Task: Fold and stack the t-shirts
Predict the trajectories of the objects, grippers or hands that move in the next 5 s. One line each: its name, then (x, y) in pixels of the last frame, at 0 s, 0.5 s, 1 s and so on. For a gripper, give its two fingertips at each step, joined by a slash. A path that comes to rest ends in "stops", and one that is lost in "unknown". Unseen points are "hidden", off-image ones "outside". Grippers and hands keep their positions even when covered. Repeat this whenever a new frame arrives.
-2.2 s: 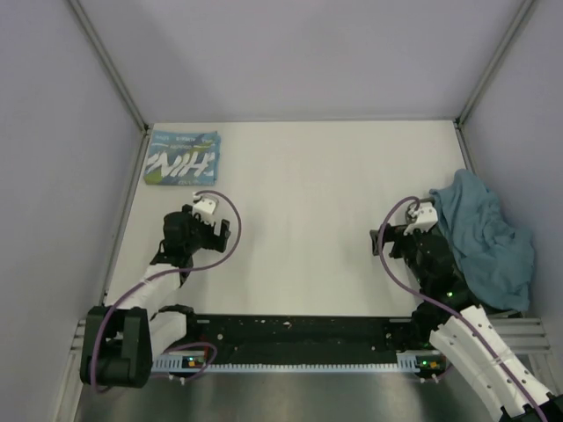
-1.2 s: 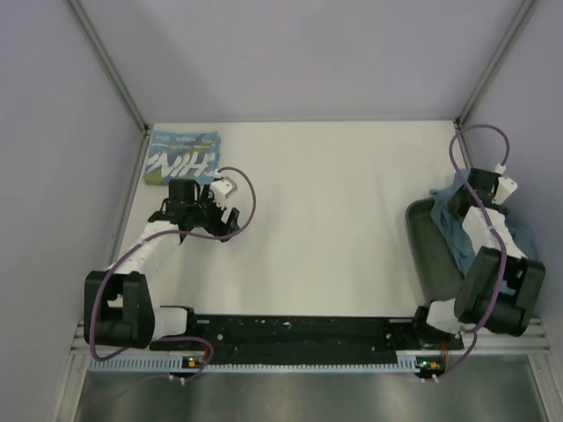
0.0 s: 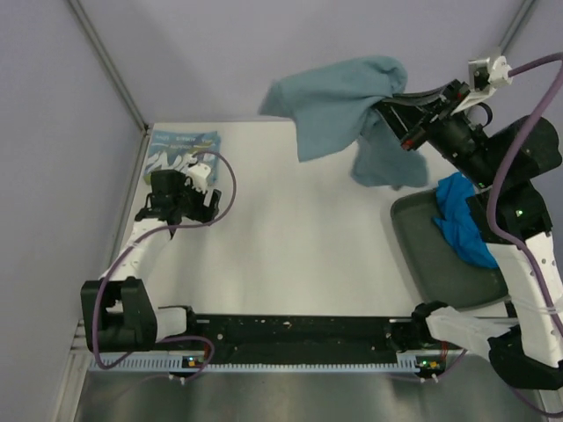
grey-blue t-shirt: (352, 119) (274, 189) (283, 218) (283, 218) (283, 218) (283, 218) (285, 213) (309, 205) (350, 221) (355, 230) (355, 230)
dark grey-green bin: (452, 248) (452, 248) (452, 248) (457, 248) (466, 247) stops
bright blue t-shirt: (473, 226) (473, 226) (473, 226) (479, 227) (491, 229) stops
robot's left gripper: (195, 199)/(218, 211) (127, 198)/(157, 198) (168, 194)/(192, 205) (243, 205)/(255, 227) (261, 192)/(273, 214) (269, 201)/(274, 211) (237, 174)/(237, 174) (200, 191)/(200, 191) (216, 229)/(227, 245) (278, 231)/(279, 254) (363, 236)/(361, 258)
robot's right gripper: (375, 94)/(375, 94) (301, 122)/(302, 122) (316, 166)/(338, 160) (358, 225)/(372, 223) (381, 217)/(397, 217) (335, 225)/(353, 224) (364, 203)/(365, 203) (420, 140)/(421, 140) (349, 84)/(358, 83) (366, 180)/(388, 179) (402, 230)/(427, 238)

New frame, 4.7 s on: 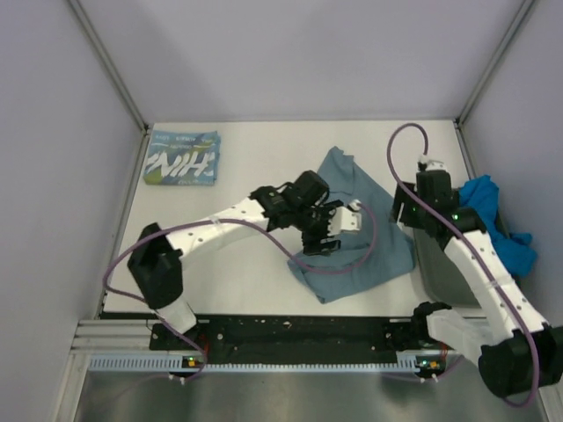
grey-blue t-shirt: (355, 230) (355, 230) (350, 229) (327, 222) (306, 214) (320, 196) (308, 259) (304, 151) (308, 121) (307, 191) (298, 187)
robot's left gripper: (330, 230)/(329, 254) (364, 247)/(364, 259) (342, 226)/(342, 226) (241, 196)/(241, 196) (210, 191)/(210, 191) (101, 147)/(101, 147) (114, 154)/(114, 154) (160, 79)/(160, 79) (166, 113)/(166, 113) (199, 207)/(199, 207) (184, 246)/(197, 260)
robot's right gripper: (393, 212)/(415, 216) (407, 229)/(432, 238) (400, 231)/(423, 237) (377, 260)/(397, 263) (376, 246)/(376, 246) (458, 175)/(459, 175) (426, 163)/(427, 163) (406, 66)/(407, 66) (413, 106)/(413, 106) (370, 197)/(370, 197) (359, 169)/(379, 174)

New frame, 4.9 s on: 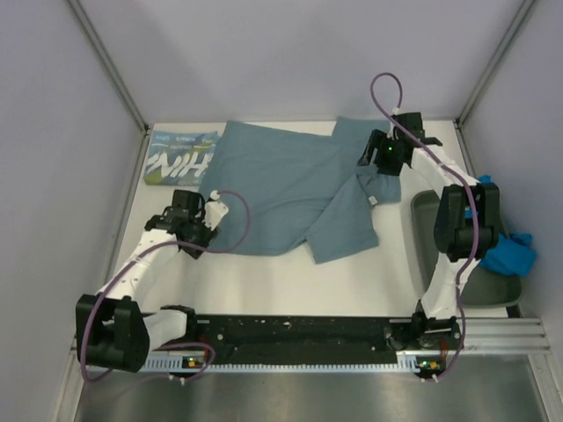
grey-blue t-shirt: (298, 187) (298, 187) (298, 187) (299, 192) (305, 213) (308, 218) (307, 209) (307, 203) stops
robot's left gripper: (187, 240)/(199, 251) (192, 231)/(198, 252) (201, 232)/(201, 252) (195, 242)/(195, 242) (188, 265)/(188, 265) (191, 262)/(191, 262) (201, 229)/(201, 229) (203, 221)/(203, 221) (198, 207)/(200, 211) (189, 185)/(195, 197) (198, 228)/(200, 243)
robot's right gripper: (358, 165)/(376, 171) (371, 223)/(393, 226) (361, 238)/(378, 240) (373, 236)/(373, 236) (386, 282)/(386, 282) (383, 282)/(384, 282) (386, 232)/(386, 232) (392, 212)/(393, 212) (390, 207)/(391, 207) (385, 199)/(392, 200) (391, 224)/(411, 228)

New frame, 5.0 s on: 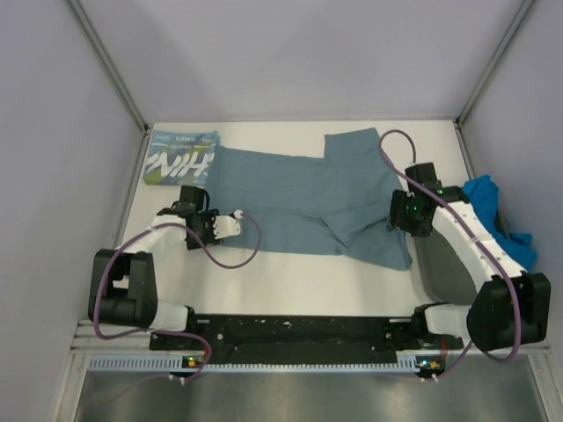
grey-blue t-shirt: (307, 202) (306, 203) (301, 215) (294, 233) stops
robot's left gripper: (198, 228)/(200, 244) (198, 236)/(198, 236) (177, 255)/(177, 255) (174, 255)/(176, 269) (299, 247)/(294, 262) (329, 265)/(321, 279) (327, 253)/(327, 253) (316, 227)/(316, 228) (300, 221)/(309, 227) (294, 211)/(304, 217) (288, 194)/(299, 201)
robot's right gripper: (391, 229)/(412, 234) (392, 262)/(399, 264) (397, 266)/(398, 266) (403, 273)/(417, 276) (376, 228)/(388, 231) (369, 232)/(373, 233) (370, 232)/(370, 232) (363, 215)/(371, 218) (371, 216)/(374, 216) (341, 243)/(341, 243) (332, 205)/(333, 205)

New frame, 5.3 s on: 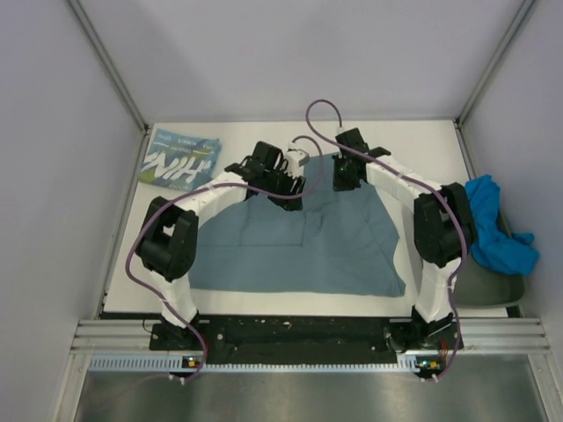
robot's left gripper: (292, 201)/(303, 208) (303, 215)/(311, 221) (299, 216)/(299, 216) (289, 198)/(297, 208) (215, 240)/(220, 257) (194, 268)/(198, 283) (201, 274)/(201, 274) (195, 292)/(195, 292) (196, 257)/(200, 280) (195, 181)/(208, 196) (209, 177)/(218, 191)
robot's right gripper: (336, 189)/(337, 189) (366, 220)/(368, 220) (368, 228)/(370, 229) (378, 222)/(393, 226) (387, 264)/(403, 273) (386, 291)/(394, 297) (394, 288)/(395, 289) (393, 286)/(394, 287) (389, 276)/(397, 284) (352, 164)/(374, 171) (345, 154)/(360, 160)

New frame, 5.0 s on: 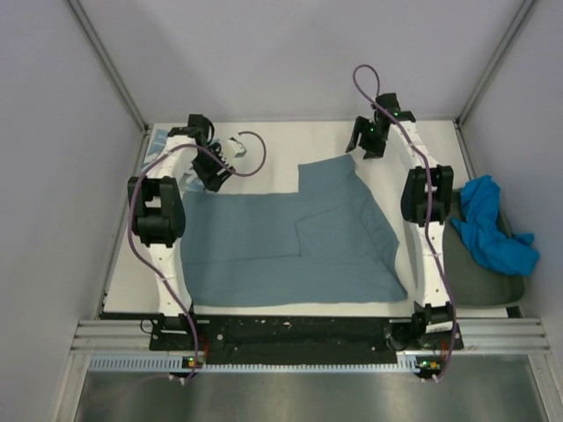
grey-blue t-shirt: (290, 244) (290, 243) (289, 248) (287, 258) (285, 260) (284, 260) (283, 258) (281, 254) stops
robot's left gripper: (208, 176)/(217, 191) (213, 191)/(216, 196) (211, 204)/(211, 204) (201, 243)/(204, 249) (179, 240)/(187, 259) (180, 246)/(185, 257) (180, 252)/(180, 252) (179, 234)/(179, 234) (181, 234)/(183, 238) (181, 232)/(183, 236) (181, 229)/(181, 229)
robot's right gripper: (345, 152)/(361, 158) (335, 163)/(336, 163) (341, 176)/(342, 176) (350, 243)/(351, 244) (353, 248)/(353, 248) (353, 248)/(354, 248) (355, 241)/(355, 241) (361, 236)/(361, 236) (360, 239)/(361, 239) stops

